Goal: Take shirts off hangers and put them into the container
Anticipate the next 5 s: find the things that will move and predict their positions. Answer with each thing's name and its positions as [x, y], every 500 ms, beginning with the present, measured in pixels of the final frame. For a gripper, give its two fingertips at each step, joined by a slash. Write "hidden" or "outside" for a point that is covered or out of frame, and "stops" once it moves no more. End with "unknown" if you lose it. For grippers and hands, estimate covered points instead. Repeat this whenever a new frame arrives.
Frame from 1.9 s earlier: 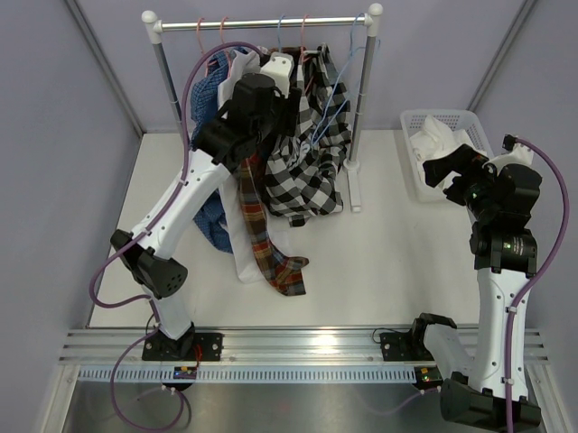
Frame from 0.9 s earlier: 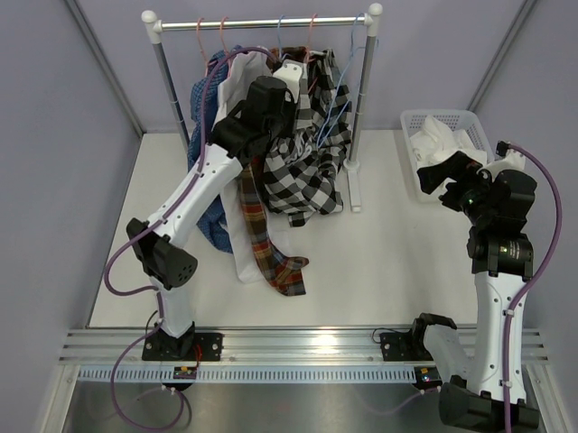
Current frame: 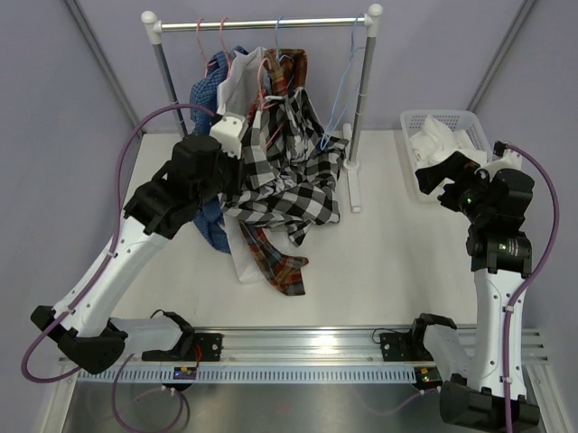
black-and-white checked shirt: [287, 173] [287, 203] [301, 206] [334, 209] [353, 221] [361, 233] stops
pink wire hanger: [269, 124] [282, 184] [319, 178] [344, 159] [365, 164] [390, 181] [399, 188] [401, 188] [407, 189] [410, 188] [412, 188]
robot's left gripper: [246, 170]/[246, 170] [246, 222]/[247, 222] [264, 230]/[264, 230] [308, 173]/[309, 173] [320, 208]/[320, 209] [345, 212]/[345, 213] [349, 218]/[350, 218] [350, 216]/[352, 219] [325, 177]/[356, 197] [325, 165]/[359, 178] [357, 187]/[384, 198]
robot's right gripper: [419, 171]/[445, 184] [419, 172]/[446, 185] [417, 175]/[448, 182] [431, 143]/[469, 143] [403, 174]/[435, 166] [384, 170]/[410, 163] [383, 165]/[400, 159] [396, 161]/[396, 161] [406, 162]/[406, 162] [409, 159]/[409, 159] [408, 156]/[408, 156]

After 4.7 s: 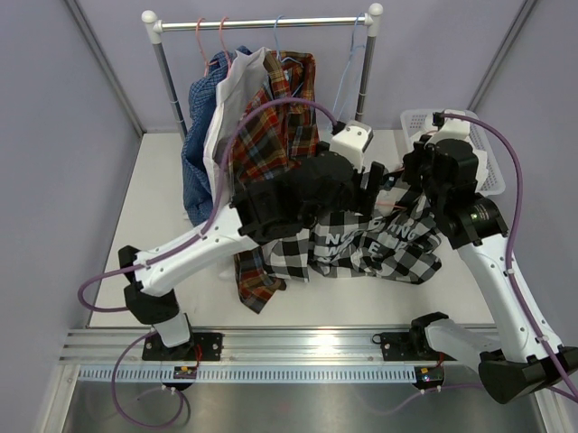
black-and-white checked shirt: [361, 235] [362, 234] [364, 233] [368, 232] [371, 233] [369, 234] [371, 238] [378, 252] [383, 265] [381, 269] [380, 271]
pink wire hanger: [411, 188] [412, 188] [412, 190] [403, 192] [397, 197] [392, 205] [391, 210] [391, 216] [384, 220] [376, 212] [379, 201]
robot's left gripper: [344, 174]/[377, 187] [362, 191]/[374, 196] [347, 189]/[347, 189] [310, 175]/[310, 175] [306, 179]/[306, 179] [298, 171]/[298, 171] [297, 175]/[297, 175] [286, 202]/[313, 218] [253, 172]/[283, 194] [304, 194]/[315, 226] [309, 213]/[315, 230]
robot's right gripper: [408, 157]/[408, 157] [409, 155]/[409, 155] [415, 163]/[415, 163] [418, 171]/[418, 171] [421, 177]/[421, 177] [414, 189]/[414, 189] [420, 193]/[420, 193] [426, 190]/[426, 190] [403, 192]/[403, 192] [379, 183]/[379, 183] [373, 171]/[373, 171]

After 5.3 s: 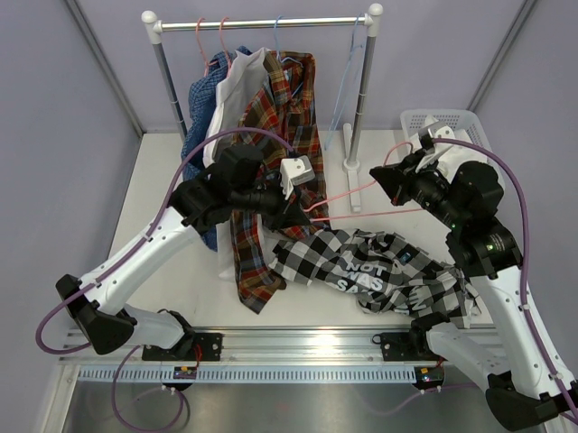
pink wire hanger: [381, 193] [374, 198] [365, 192] [339, 150] [294, 96] [299, 77] [313, 71] [323, 74] [328, 82] [324, 84] [326, 86]
robot's left gripper: [310, 222]/[310, 222] [302, 227]/[302, 227] [296, 223]/[296, 223] [279, 191]/[279, 191] [246, 154]/[246, 155] [275, 141]/[275, 141] [291, 123]/[292, 123] [298, 126]/[299, 127] [276, 120]/[309, 126] [238, 129]/[276, 137] [215, 156]/[253, 163]
robot's right gripper: [373, 169]/[373, 169] [364, 186]/[386, 173] [366, 212]/[391, 188] [378, 219]/[404, 191] [379, 212]/[408, 189] [375, 214]/[403, 193] [373, 221]/[401, 204] [370, 224]/[398, 210] [367, 223]/[397, 224] [334, 242]/[362, 243] [309, 259]/[335, 258]

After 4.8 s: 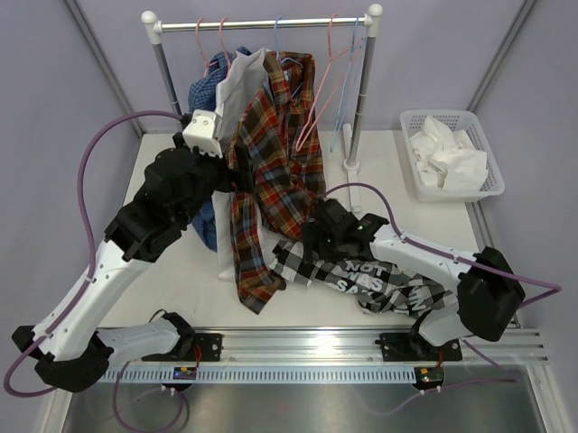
black-and-white checked shirt: [375, 273] [375, 273] [394, 262] [393, 263] [389, 263] [387, 257] [449, 148] [486, 68] [493, 57] [470, 121] [454, 143]
robot's left gripper: [219, 153]/[257, 160] [213, 157]/[251, 163] [213, 157]/[251, 164] [209, 161]/[247, 167] [203, 166]/[241, 172] [203, 166]/[240, 172] [202, 165]/[240, 172] [202, 166]/[240, 172] [204, 168]/[241, 173] [206, 172]/[243, 175] [211, 174]/[248, 178]
robot's right gripper: [306, 260]/[335, 257] [329, 261]/[329, 261] [403, 235]/[403, 235] [400, 250]/[424, 271] [392, 260]/[414, 282] [392, 260]/[392, 260] [467, 115]/[467, 115] [509, 40]/[509, 40] [525, 17]/[525, 17] [502, 132]/[502, 132] [480, 133]/[480, 133]

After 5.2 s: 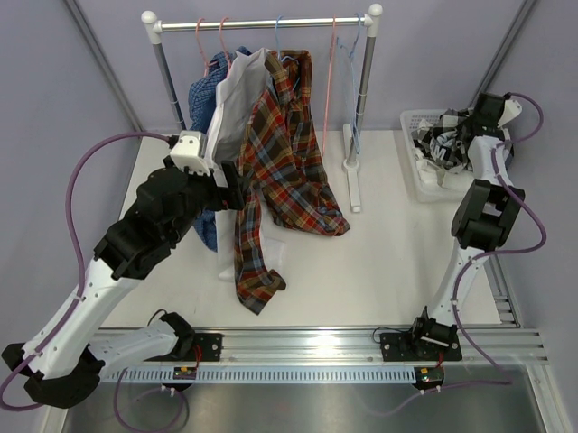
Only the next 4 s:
robot's left gripper: [212, 175]/[249, 179] [213, 177]/[249, 181] [215, 177]/[251, 182] [213, 177]/[249, 182] [206, 178]/[243, 182] [193, 178]/[232, 182] [132, 192]/[174, 192] [107, 217]/[150, 213] [111, 222]/[153, 217]
robot's right gripper: [465, 132]/[465, 132] [446, 148]/[449, 152] [477, 92]/[497, 109] [472, 142]/[487, 157] [456, 152]/[474, 167] [517, 89]/[557, 113] [502, 171]/[555, 187] [472, 205]/[517, 216] [467, 204]/[510, 215]

